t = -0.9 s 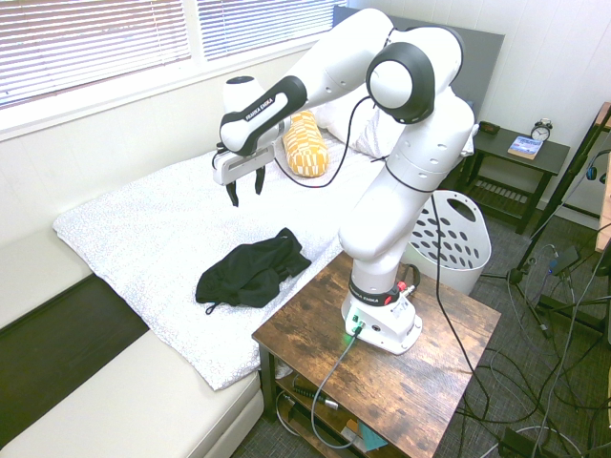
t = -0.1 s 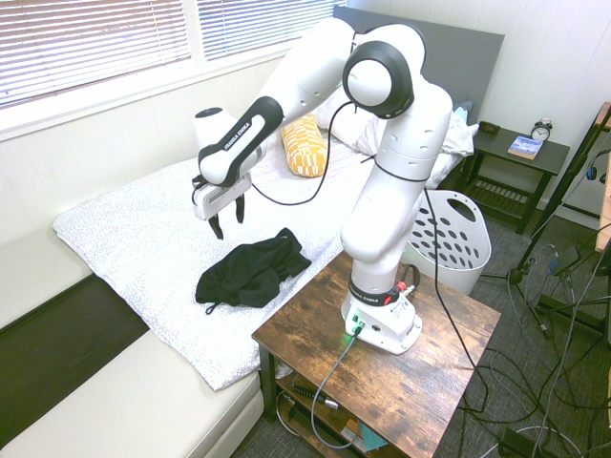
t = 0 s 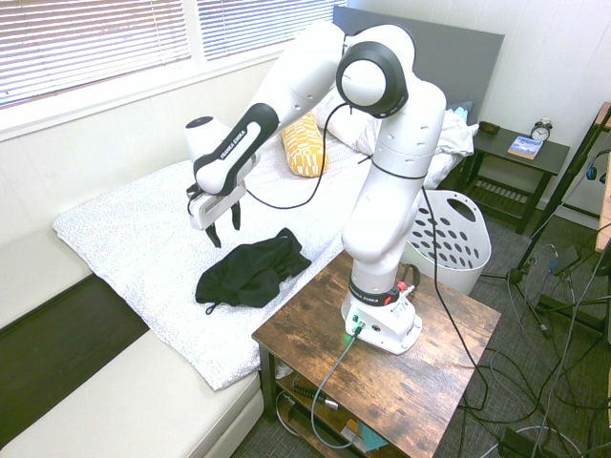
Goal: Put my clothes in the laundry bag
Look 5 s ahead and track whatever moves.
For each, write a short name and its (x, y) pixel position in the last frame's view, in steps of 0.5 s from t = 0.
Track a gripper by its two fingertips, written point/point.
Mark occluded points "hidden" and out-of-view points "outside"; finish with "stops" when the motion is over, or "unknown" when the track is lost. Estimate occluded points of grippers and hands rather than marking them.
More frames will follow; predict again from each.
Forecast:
black garment: (253, 271) (253, 271) (253, 271) (253, 271) (253, 269) (254, 268) (254, 267) (254, 266) (253, 266) (256, 252) (285, 217)
robot gripper: (219, 247)/(238, 230) (225, 278)/(240, 257) (234, 289)/(244, 268) (243, 296)/(249, 273) (254, 292)/(257, 272) (258, 283)/(259, 274) (259, 278)/(260, 273) (259, 275)/(260, 270) (255, 263)/(257, 259) (251, 223)/(255, 219) (278, 163)/(283, 159)

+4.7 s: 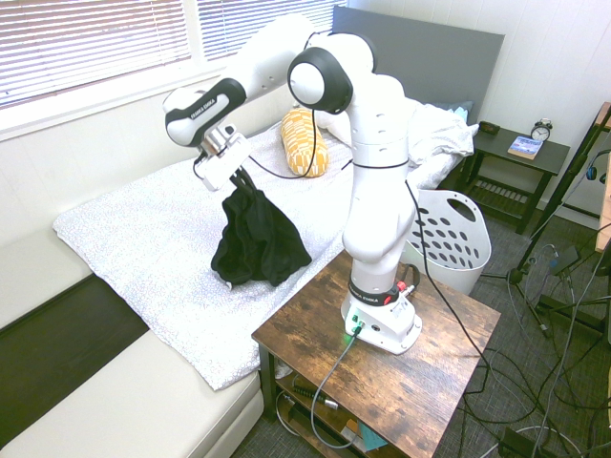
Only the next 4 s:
black garment: (259, 241) (309, 196) (359, 150) (423, 127) (459, 162) (453, 205) hidden hidden hidden
robot gripper: (250, 196)/(255, 192) (302, 134)/(307, 131) (354, 73)/(359, 70) (389, 32)/(393, 30) (455, 81)/(460, 80) (455, 126)/(460, 125) (422, 160)/(431, 156) (361, 160)/(376, 151) (299, 159)/(320, 145)

